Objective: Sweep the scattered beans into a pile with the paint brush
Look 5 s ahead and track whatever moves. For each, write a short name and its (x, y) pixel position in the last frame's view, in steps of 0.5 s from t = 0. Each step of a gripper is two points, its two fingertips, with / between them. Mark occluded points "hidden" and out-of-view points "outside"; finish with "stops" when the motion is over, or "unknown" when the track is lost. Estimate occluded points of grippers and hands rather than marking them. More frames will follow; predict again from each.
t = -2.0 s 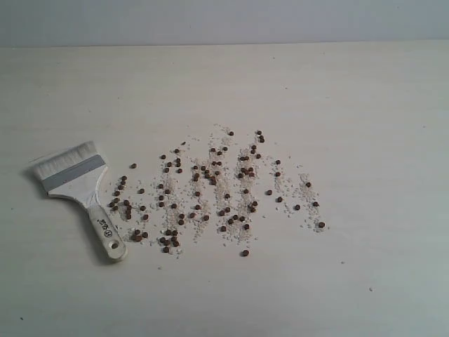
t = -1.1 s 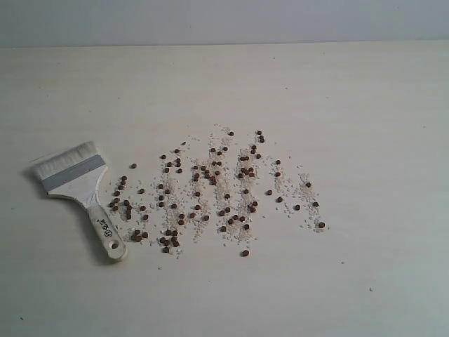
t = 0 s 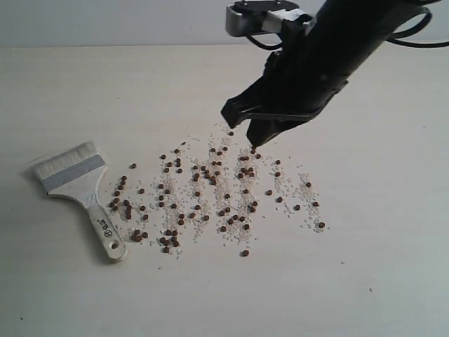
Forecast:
white paint brush: (81, 193) (81, 193) (81, 193) (81, 193) (81, 193) (81, 193) (81, 193) (83, 193) (84, 192) (86, 187) (100, 171)
robot's right gripper: (256, 161)/(257, 161) (158, 187)/(167, 180) (89, 226)/(110, 209) (77, 227)/(107, 208) (72, 229)/(105, 209) (74, 236)/(107, 215) (79, 243)/(110, 221) (80, 245)/(112, 224) (89, 242)/(119, 219) (96, 237)/(114, 222) (115, 196)/(133, 181)

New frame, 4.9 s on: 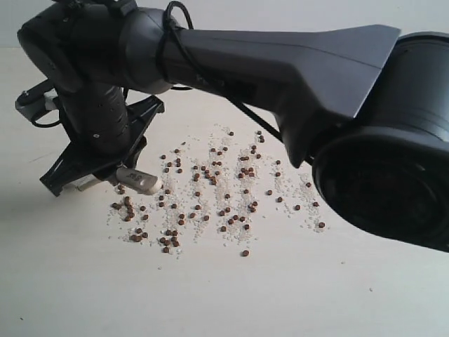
white paint brush: (100, 170) (104, 176) (108, 191) (108, 194) (108, 194) (108, 192) (136, 148) (269, 131) (338, 146) (326, 160) (314, 173)
robot's right gripper: (110, 206)/(129, 191) (113, 210)/(132, 195) (121, 235)/(138, 220) (122, 239)/(138, 224) (121, 240)/(139, 224) (125, 243)/(141, 227) (93, 178)/(115, 162) (286, 173)/(304, 154) (372, 217)/(390, 195) (350, 247)/(365, 224) (340, 242)/(354, 219)

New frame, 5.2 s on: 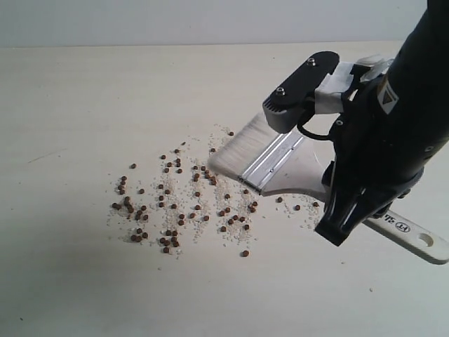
white paint brush: (309, 178) (301, 170) (297, 164) (292, 172) (282, 188) (271, 176) (262, 165) (255, 160) (257, 162) stops
robot's left gripper: outside outside outside outside (105, 112)/(105, 113) (155, 122)/(144, 165) (179, 123)/(163, 160) (188, 117)/(173, 153) (198, 118)/(183, 152) (186, 113)/(175, 141) (181, 128)/(177, 139)
robot's right gripper: (336, 239)/(350, 216) (323, 227)/(337, 205) (321, 223)/(335, 202) (318, 236)/(332, 215) (302, 250)/(316, 234) (285, 225)/(298, 214) (280, 217)/(293, 206) (273, 213)/(287, 203) (273, 215)/(287, 206) stops

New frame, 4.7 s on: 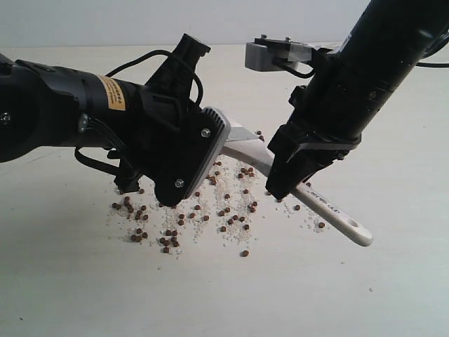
white paint brush: (257, 164) (256, 165) (255, 164) (246, 179) (242, 174) (231, 137) (200, 106) (175, 91) (171, 84) (167, 76) (171, 77)
robot's left gripper: (182, 127)/(177, 137) (181, 130)/(176, 141) (179, 133)/(174, 143) (176, 140)/(174, 146) (175, 142)/(174, 148) (147, 130)/(148, 135) (109, 119)/(112, 123) (100, 138)/(102, 140) (100, 126)/(102, 129) stops
robot's right gripper: (272, 215)/(287, 207) (269, 216)/(285, 208) (264, 212)/(282, 203) (254, 201)/(282, 190) (327, 97)/(363, 79) outside outside (404, 62)/(405, 62) (357, 138)/(358, 137) (319, 136)/(319, 136) (314, 119)/(322, 119)

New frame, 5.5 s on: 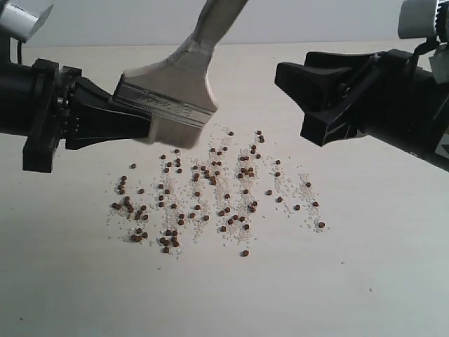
white paint brush: (180, 79) (169, 82) (161, 84) (161, 84) (161, 84) (161, 84) (161, 86) (163, 90) (184, 101) (211, 117) (205, 117)
robot's left gripper: (120, 128)/(120, 131) (111, 137)/(111, 140) (107, 137)/(108, 140) (107, 137)/(108, 140) (107, 136)/(108, 138) (107, 135)/(108, 137) (107, 136)/(108, 138) (107, 137)/(108, 139) (105, 128)/(110, 142) (106, 127)/(110, 141) (118, 130)/(122, 143)
robot's right gripper: (275, 93)/(304, 83) (226, 94)/(260, 67) (179, 95)/(207, 70) (157, 46)/(184, 29) (164, 32)/(174, 27) (167, 15)/(185, 9) (169, 12)/(179, 9) (169, 16)/(179, 13) (181, 21)/(187, 20) (187, 51)/(193, 48) (160, 43)/(165, 41)

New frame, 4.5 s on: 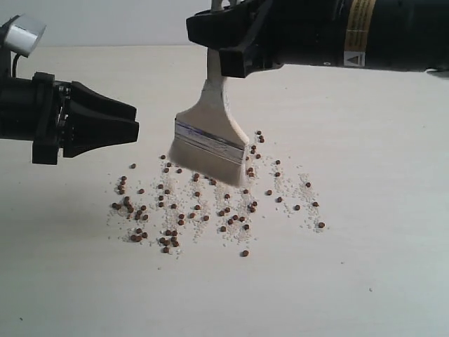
white paint brush: (211, 117) (205, 117) (199, 117) (192, 118) (202, 123) (244, 104) (269, 110) (286, 122) (304, 135) (309, 152) (313, 162)
robot's left gripper: (106, 127)/(110, 141) (118, 130)/(122, 143) (120, 136)/(120, 137) (136, 143)/(136, 144) (141, 151)/(141, 151) (98, 126)/(98, 127) (52, 115)/(53, 115) outside outside outside outside
robot's right gripper: (187, 51)/(193, 48) (160, 43)/(165, 41) (160, 39)/(166, 38) (157, 24)/(163, 23) (157, 30)/(163, 29) (193, 1)/outside (286, 4)/(294, 5) (292, 25)/(300, 25) (301, 64)/(308, 63) (309, 77)/(317, 77) (316, 97)/(324, 96)

